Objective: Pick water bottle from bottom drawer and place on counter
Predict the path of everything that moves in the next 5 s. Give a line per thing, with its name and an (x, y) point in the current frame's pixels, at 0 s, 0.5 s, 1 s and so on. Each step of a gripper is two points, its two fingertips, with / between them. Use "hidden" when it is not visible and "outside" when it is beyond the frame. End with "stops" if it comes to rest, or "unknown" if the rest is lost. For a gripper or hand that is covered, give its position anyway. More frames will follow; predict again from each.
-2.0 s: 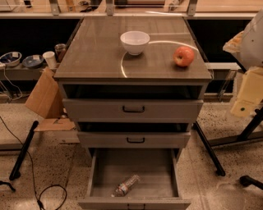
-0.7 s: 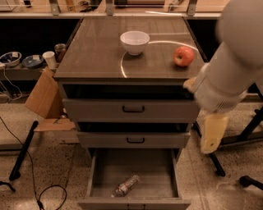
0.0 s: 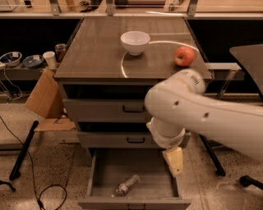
robot gripper: (147, 125)/(177, 176) (131, 153)/(160, 188) (124, 163)/(155, 193) (122, 164)/(153, 193) (119, 165)/(148, 190) (117, 166)/(144, 188) (117, 170)/(142, 188) (116, 169)/(142, 188) (113, 167)/(143, 185) (117, 169)/(144, 188) (117, 172)/(143, 190)

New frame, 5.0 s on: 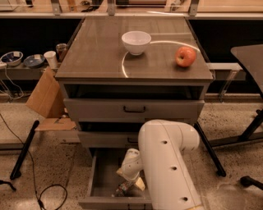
clear plastic water bottle: (126, 186) (126, 186) (126, 186) (127, 185) (129, 185) (128, 180) (128, 174) (128, 169) (129, 164) (131, 160) (132, 154)
robot gripper: (117, 172)/(143, 190) (116, 175)/(140, 192) (117, 178)/(138, 193) (122, 179)/(137, 190) (128, 181)/(136, 188) (127, 175)/(138, 182) (127, 169)/(137, 176) (126, 163)/(138, 170) (127, 158)/(140, 165) (128, 152)/(143, 159) (129, 146)/(145, 153)

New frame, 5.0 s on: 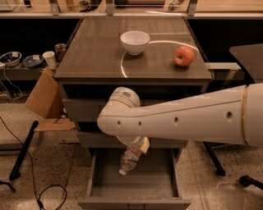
clear plastic water bottle: (132, 154) (136, 149) (144, 134) (140, 106) (135, 91) (133, 84) (138, 82) (142, 70) (143, 60) (142, 59) (141, 57)
robot gripper: (129, 146)/(145, 153) (132, 141)/(149, 148) (140, 126)/(158, 134) (134, 96)/(155, 104) (128, 81)/(149, 89) (126, 75)/(146, 83) (132, 72)/(152, 82) (137, 60)/(156, 71) (140, 49)/(157, 62) (140, 48)/(156, 62) (139, 47)/(155, 62)

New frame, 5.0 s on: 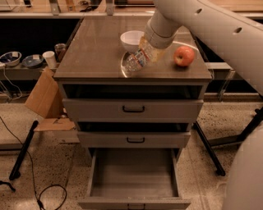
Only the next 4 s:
clear plastic water bottle: (141, 57) (139, 57) (138, 57) (137, 58) (137, 59) (137, 59) (152, 66) stops
robot gripper: (139, 47)/(155, 62) (137, 46)/(152, 61) (136, 47)/(150, 62) (136, 48)/(149, 63) (136, 49)/(149, 64) (135, 48)/(150, 66) (128, 32)/(160, 73) (130, 35)/(162, 74) (131, 39)/(164, 77)

